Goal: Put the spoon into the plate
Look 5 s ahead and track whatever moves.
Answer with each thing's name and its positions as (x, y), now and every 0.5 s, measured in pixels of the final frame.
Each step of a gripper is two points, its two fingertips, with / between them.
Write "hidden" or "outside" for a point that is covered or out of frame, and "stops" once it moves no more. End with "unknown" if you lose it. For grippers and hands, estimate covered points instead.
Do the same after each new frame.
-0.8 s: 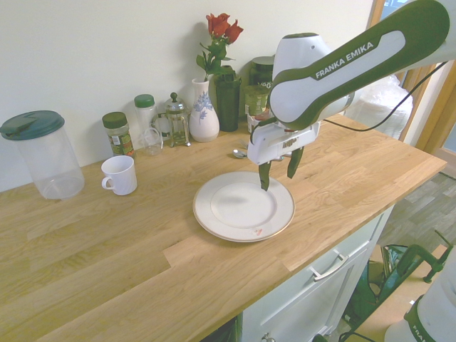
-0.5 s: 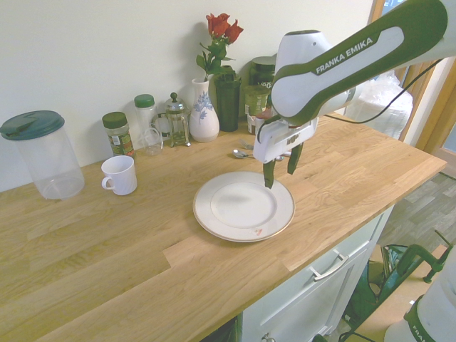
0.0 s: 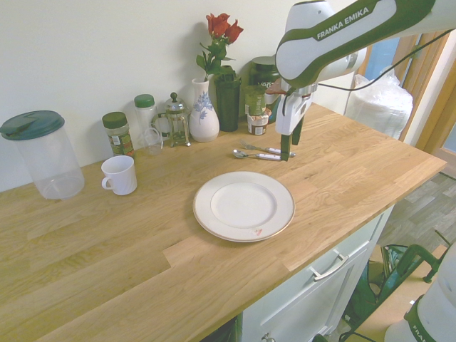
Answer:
white-handled metal spoon: (257, 156) (257, 156) (257, 156) (257, 156) (257, 156) (257, 159) (257, 146) (252, 150) (240, 182) (229, 201) (229, 201)
robot gripper: (285, 160)/(295, 144) (271, 164)/(279, 148) (266, 165)/(273, 150) (262, 166)/(269, 152) (258, 167)/(264, 154) (259, 165)/(263, 158) (260, 151)/(263, 147) (253, 156)/(258, 153) (239, 189)/(247, 186) (226, 208)/(234, 206) (225, 209)/(233, 208)

